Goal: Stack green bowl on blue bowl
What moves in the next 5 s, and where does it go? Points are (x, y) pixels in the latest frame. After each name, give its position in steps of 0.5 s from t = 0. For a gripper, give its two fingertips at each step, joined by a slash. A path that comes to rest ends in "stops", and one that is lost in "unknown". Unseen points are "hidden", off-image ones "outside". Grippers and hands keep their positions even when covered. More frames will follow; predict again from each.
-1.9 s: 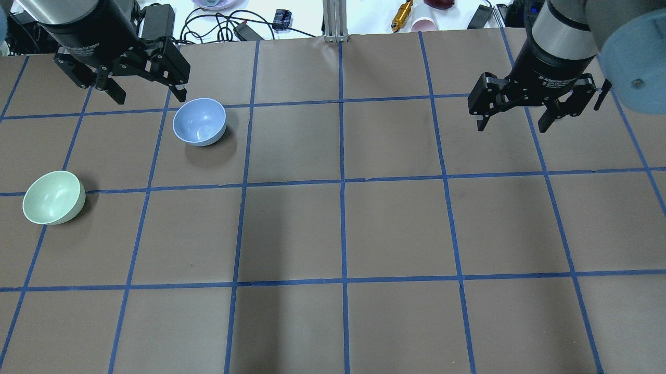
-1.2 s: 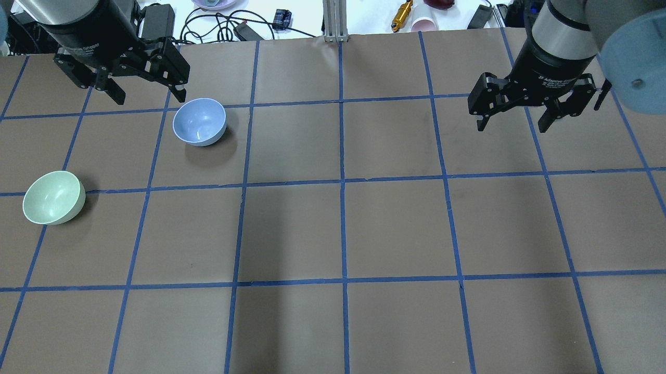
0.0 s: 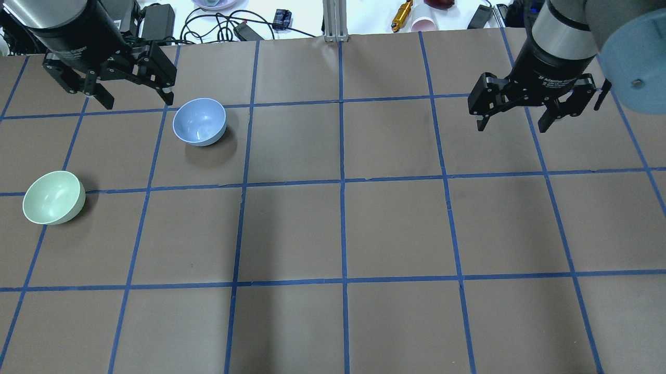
robot's left gripper: (105, 107)/(160, 102) (54, 136)/(102, 131) (21, 162)/(63, 157) (3, 176)/(41, 172) (2, 188)/(36, 186) (15, 194)/(45, 193) (29, 200)/(56, 199) (36, 203)/(61, 202) (44, 204)/(63, 204) (53, 205)/(59, 205) (50, 202)/(56, 202)

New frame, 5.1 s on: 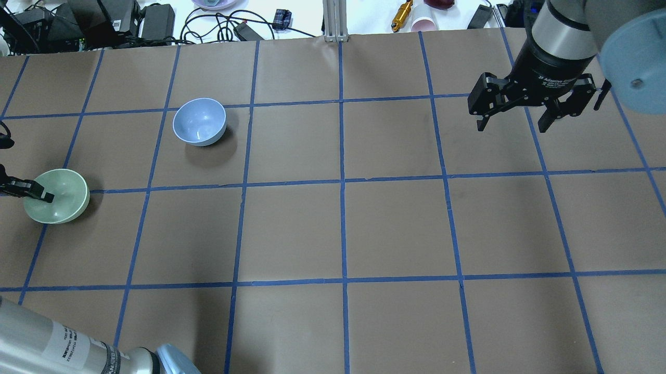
green bowl: (56, 196) (53, 174) (50, 152) (67, 135) (114, 118) (164, 102) (182, 98) (189, 103) (194, 109) (197, 115) (197, 115)
robot's left gripper: (49, 200)/(54, 200) (43, 191)/(46, 191) (34, 167)/(37, 166) (71, 136)/(74, 135) (126, 121)/(129, 120) (156, 110)/(159, 109) (173, 107)/(175, 106) (177, 109)/(180, 108) (178, 113)/(181, 111) (168, 115)/(188, 105) (165, 104)/(191, 92)

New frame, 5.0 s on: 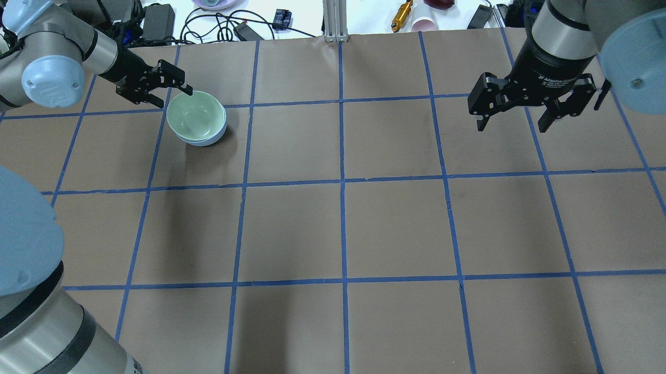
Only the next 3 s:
robot's left gripper: (165, 105)/(191, 93) (148, 98)/(182, 90) (130, 95)/(173, 88) (138, 96)/(188, 91) (138, 122)/(190, 119) (120, 120)/(176, 119) (120, 114)/(175, 113)

